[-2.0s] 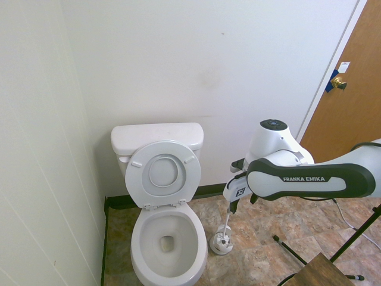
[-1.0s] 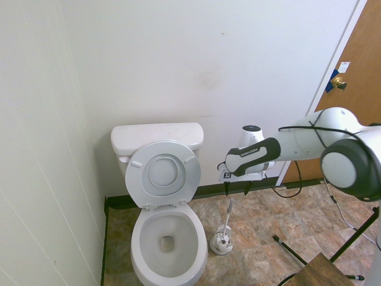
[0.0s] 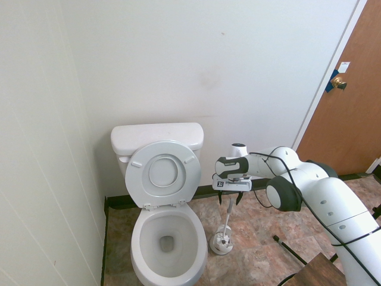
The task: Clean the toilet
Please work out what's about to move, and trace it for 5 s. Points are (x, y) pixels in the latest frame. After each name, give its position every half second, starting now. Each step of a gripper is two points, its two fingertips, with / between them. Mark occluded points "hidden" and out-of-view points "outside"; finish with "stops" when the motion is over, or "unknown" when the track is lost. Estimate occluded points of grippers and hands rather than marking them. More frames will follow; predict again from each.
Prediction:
white toilet brush: (226, 226) (226, 226) (225, 226) (225, 226) (225, 226) (225, 227) (230, 226) (235, 213) (228, 197) (210, 201) (182, 211)
robot gripper: (220, 204)/(236, 205) (221, 206)/(236, 207) (221, 207)/(234, 209) (224, 208)/(231, 209) (227, 209)/(232, 209) (227, 213)/(232, 213) (237, 210)/(241, 210) (242, 195)/(246, 194) (236, 174)/(241, 173) (215, 174)/(220, 173) (185, 184)/(189, 182)

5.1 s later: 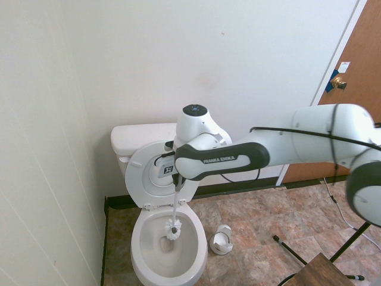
white toilet brush: (174, 213) (168, 216) (163, 218) (157, 225) (162, 232) (176, 233) (186, 226) (178, 222) (163, 224) (171, 223) (190, 219)
robot gripper: (176, 187)/(180, 185) (168, 194)/(172, 192) (160, 201)/(164, 200) (153, 211)/(157, 210) (160, 221)/(164, 220) (178, 220)/(182, 219) (192, 207)/(196, 207) (182, 199)/(186, 198) (165, 203)/(169, 202) (173, 199)/(177, 198) (193, 194)/(197, 193)

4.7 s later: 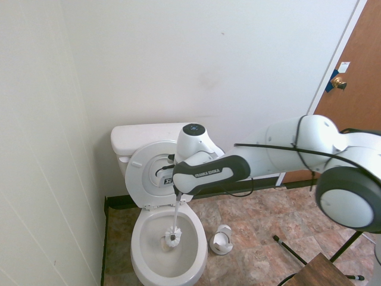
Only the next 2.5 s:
white toilet brush: (175, 222) (197, 217) (220, 213) (240, 209) (235, 217) (231, 223)
robot gripper: (177, 197)/(181, 195) (201, 193)/(205, 192) (225, 188)/(230, 188) (246, 185)/(252, 185) (239, 194)/(244, 194) (234, 202)/(238, 202)

